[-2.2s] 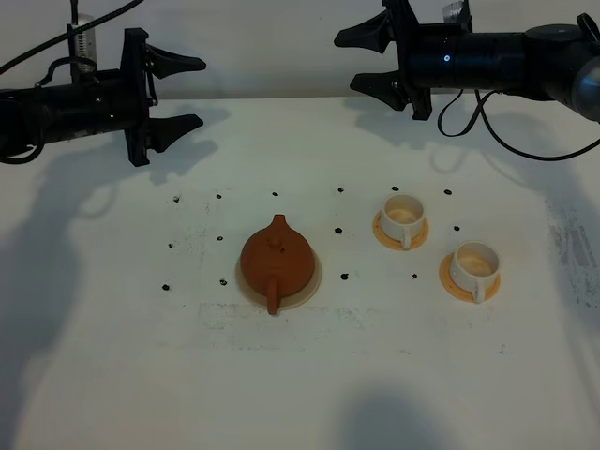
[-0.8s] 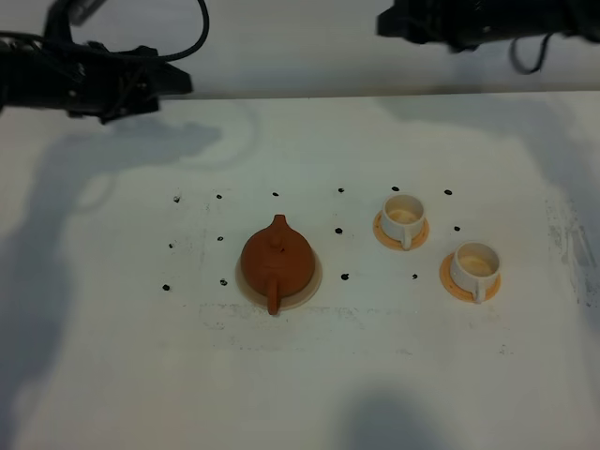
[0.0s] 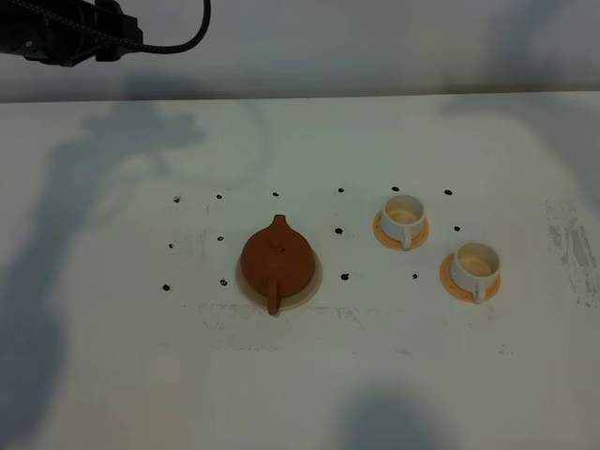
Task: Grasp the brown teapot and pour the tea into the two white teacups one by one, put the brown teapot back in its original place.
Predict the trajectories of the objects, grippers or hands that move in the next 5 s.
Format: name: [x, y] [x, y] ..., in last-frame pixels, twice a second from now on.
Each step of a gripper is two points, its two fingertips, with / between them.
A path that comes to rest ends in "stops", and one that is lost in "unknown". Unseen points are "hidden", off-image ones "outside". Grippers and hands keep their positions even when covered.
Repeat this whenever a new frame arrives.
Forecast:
left gripper: [136, 21]/[142, 39] [115, 3]/[122, 16] outside [121, 70]/[126, 94] [157, 86]/[160, 115] [173, 90]/[174, 120] [196, 93]/[196, 127] [197, 95]/[196, 130] [201, 112]/[198, 144] [224, 149]/[231, 177] [263, 199]/[294, 223]

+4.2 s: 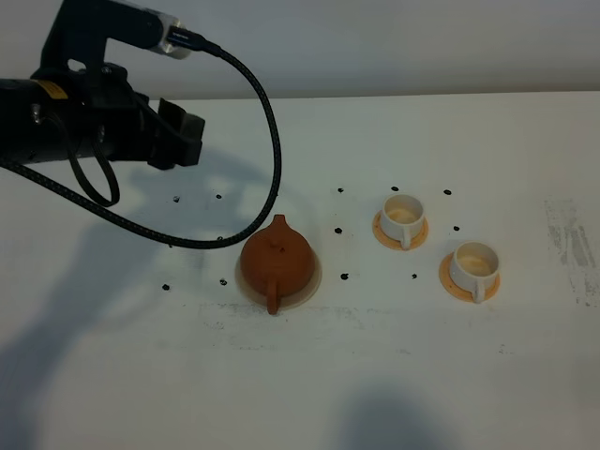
left gripper: [203, 123]/[199, 154] [243, 173]/[261, 199] [282, 224]/[324, 244] [268, 245]/[328, 262] [241, 254]/[316, 264] [211, 268]/[301, 274] [194, 280]/[286, 285] [207, 282]/[293, 283] [218, 283]/[299, 284] [230, 286]/[304, 286] [236, 289]/[300, 289]

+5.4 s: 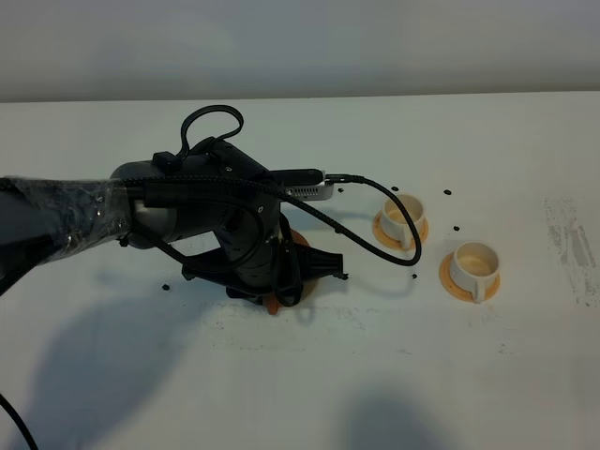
brown teapot: [277, 262] [277, 262] [277, 262] [276, 260] [275, 236] [295, 189] [295, 170] [294, 153] [312, 147] [329, 148] [337, 156]
left gripper: [256, 292]/[285, 292] [265, 292]/[279, 292] [265, 292]/[278, 292] [263, 290]/[275, 291] [258, 264]/[270, 266] [269, 210]/[281, 216] [265, 188]/[274, 195] [259, 168]/[267, 176] [276, 157]/[281, 167] [290, 152]/[294, 163] [297, 156]/[300, 167]

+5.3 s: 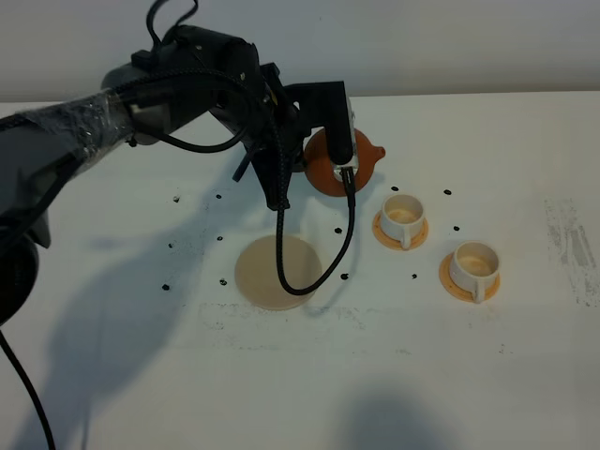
brown teapot: [339, 161] [347, 164] [355, 165] [359, 167] [362, 171] [366, 166] [370, 164] stops
left gripper: [300, 160]/[302, 171] [308, 160]/[309, 170] [317, 157]/[317, 167] [323, 155]/[320, 165] [328, 153]/[324, 162] [333, 147]/[329, 156] [340, 141]/[334, 150] [342, 139]/[335, 148] [344, 138]/[337, 146] [345, 136]/[338, 143] [348, 133]/[341, 140]

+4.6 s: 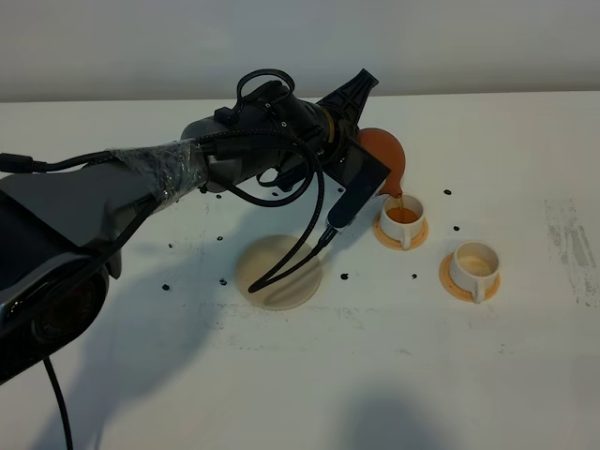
brown teapot: [372, 162] [374, 161] [376, 159] [377, 157] [378, 156] [377, 157] [375, 157] [363, 153] [352, 135] [339, 123] [331, 137]
left gripper: [346, 135]/[338, 143] [349, 132]/[342, 140] [353, 130]/[345, 137] [355, 128]/[347, 135] [356, 127]/[348, 134] [353, 129]/[346, 136] [348, 132]/[341, 140] [329, 138]/[325, 148] [312, 133]/[313, 143] [303, 136]/[308, 145] [299, 156]/[306, 164]

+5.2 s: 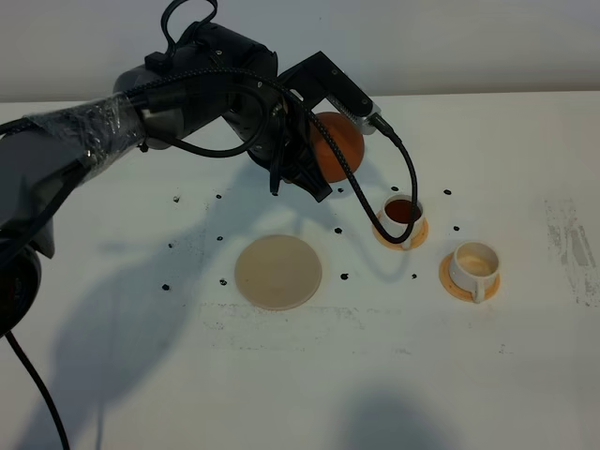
brown teapot: [329, 147] [329, 161] [329, 175] [323, 195] [324, 180] [370, 170] [407, 177] [422, 180] [433, 181] [442, 182] [444, 185]
left gripper: [298, 166]/[306, 174] [299, 180]/[307, 188] [300, 194]/[308, 202] [295, 212]/[303, 220] [294, 198]/[303, 206] [335, 186]/[343, 195] [368, 184]/[372, 194] [383, 179]/[384, 190] [395, 173]/[394, 183] [405, 167]/[402, 178] [410, 164]/[406, 175]

